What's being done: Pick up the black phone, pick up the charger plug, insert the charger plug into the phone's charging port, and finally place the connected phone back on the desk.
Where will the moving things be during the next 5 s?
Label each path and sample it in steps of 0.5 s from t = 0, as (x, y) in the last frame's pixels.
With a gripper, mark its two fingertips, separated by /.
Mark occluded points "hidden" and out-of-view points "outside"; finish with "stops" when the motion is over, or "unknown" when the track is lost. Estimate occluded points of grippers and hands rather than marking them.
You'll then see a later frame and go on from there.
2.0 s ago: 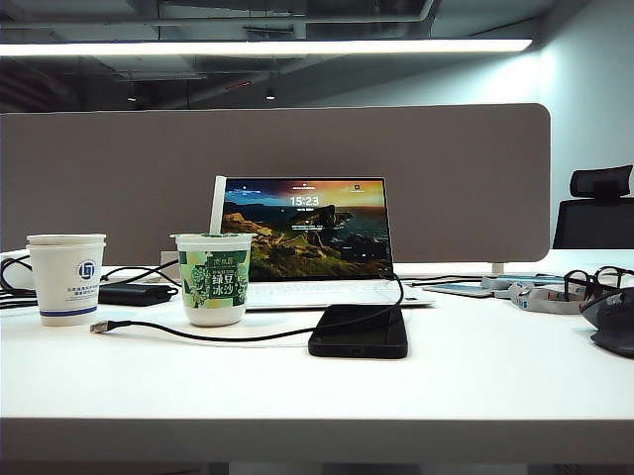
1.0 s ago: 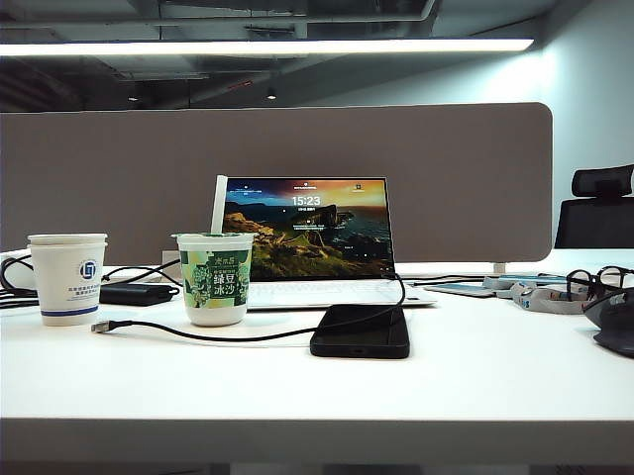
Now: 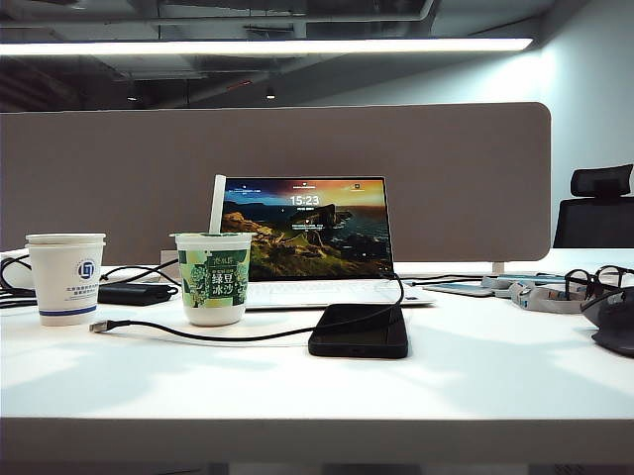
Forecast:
black phone: (359, 331) (359, 331) (359, 331) (359, 331) (359, 331) (359, 331) (359, 331) (359, 331) (387, 331) stops
robot's left gripper: outside outside (256, 134)/(258, 132) (270, 238)/(276, 235) (277, 269)/(307, 255) (335, 268)/(340, 267) (321, 291)/(324, 291) (316, 318)/(319, 319) (362, 315)/(365, 315) (363, 273)/(367, 272) (359, 258)/(375, 250)
robot's right gripper: outside (477, 1)/(480, 4) (465, 143)/(468, 144) (426, 210)/(429, 211) (420, 246)/(423, 247) (425, 253)/(428, 254) (442, 274)/(444, 274) (432, 310)/(435, 310) (432, 311)/(434, 311) (438, 319)/(440, 319) (439, 316)/(442, 317)

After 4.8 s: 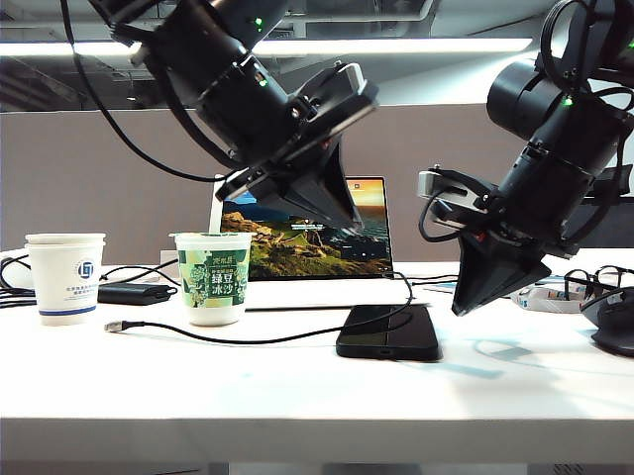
black phone: (388, 332) (388, 332) (388, 332) (389, 332) (392, 332) (410, 332) (417, 332) (417, 332) (425, 332) stops
black charging cable with plug: (271, 332) (271, 332) (271, 332) (274, 330) (282, 322) stops
robot's left gripper: (363, 229)/(366, 228) (340, 326)/(359, 319) (312, 348)/(316, 347) (336, 346)/(339, 346) (334, 335)/(337, 334) (352, 341)/(374, 330) (360, 341)/(383, 328) (368, 333)/(390, 318) (376, 342)/(398, 326) (386, 344)/(406, 327) (391, 344)/(424, 310)
robot's right gripper: (438, 315)/(441, 316) (439, 317)/(442, 318) (438, 314)/(441, 315) (438, 315)/(441, 315) (438, 314)/(441, 315) (439, 313)/(442, 313) (455, 316)/(459, 316) (457, 321)/(460, 322) (454, 334)/(457, 335) (435, 335)/(438, 336) (435, 334)/(437, 335)

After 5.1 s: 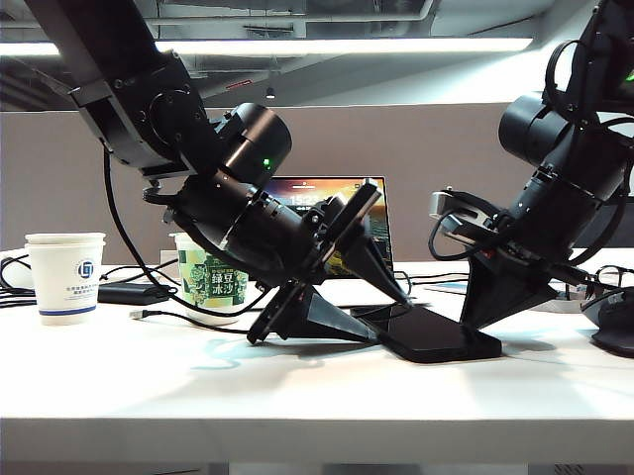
black phone: (427, 332) (420, 332) (416, 332) (416, 332) (416, 332) (416, 332) (416, 332) (418, 332) (422, 332) (424, 332) (390, 327)
black charging cable with plug: (284, 322) (284, 322) (284, 322) (284, 322) (284, 322) (284, 322) (284, 322) (284, 322) (284, 322) (284, 321) (275, 305)
robot's left gripper: (390, 345)/(425, 309) (381, 347)/(433, 282) (368, 345)/(419, 280) (364, 345)/(416, 282) (343, 341)/(403, 276) (345, 341)/(406, 277) (352, 342)/(413, 277) (360, 343)/(421, 277) (378, 345)/(436, 275) (385, 342)/(441, 269) (405, 350)/(458, 267)
robot's right gripper: (435, 333)/(437, 334) (434, 332)/(437, 333) (439, 336)/(442, 336) (439, 308)/(442, 309) (441, 311)/(443, 312) (443, 318)/(446, 318) (452, 332)/(455, 332) (451, 334)/(454, 334) (440, 336)/(442, 336) (435, 334)/(438, 335) (419, 338)/(422, 339)

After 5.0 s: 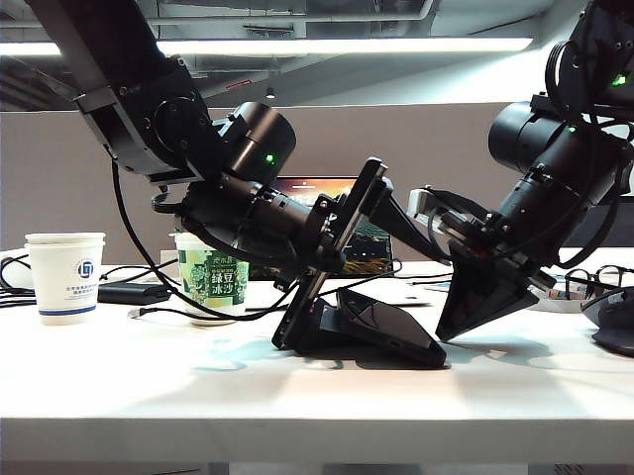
black phone: (389, 328) (396, 325) (414, 312) (413, 304) (410, 207) (403, 94) (394, 44) (392, 13) hidden hidden hidden
black charging cable with plug: (275, 305) (276, 303) (275, 315) (286, 324) stops
robot's left gripper: (405, 350)/(458, 267) (412, 338)/(450, 280) (424, 318)/(431, 307) (425, 311)/(429, 305) (427, 214)/(431, 208) (418, 103)/(422, 98) (404, 17)/(408, 12) outside outside outside outside
robot's right gripper: (420, 338)/(422, 339) (419, 338)/(421, 340) (420, 339)/(422, 340) (425, 294)/(427, 294) (463, 210)/(465, 210) (478, 100)/(480, 101) outside outside outside outside outside

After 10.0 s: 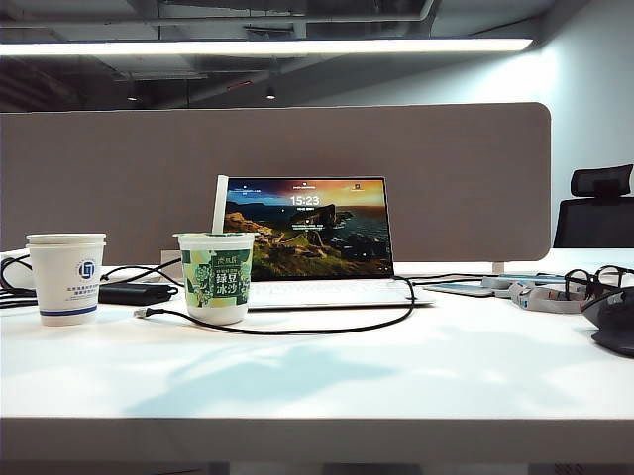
black phone: hidden (414, 5) (403, 59) (387, 106) (390, 105) (397, 110) (418, 12) hidden hidden hidden hidden
robot's left gripper: outside outside (376, 54)/(378, 51) (361, 94)/(363, 93) (360, 91)/(361, 90) (360, 78)/(368, 72) (369, 0)/outside outside outside outside outside
robot's right gripper: outside outside outside outside/(395, 31) (396, 79)/(392, 99) (400, 114)/(399, 116) outside outside outside outside outside

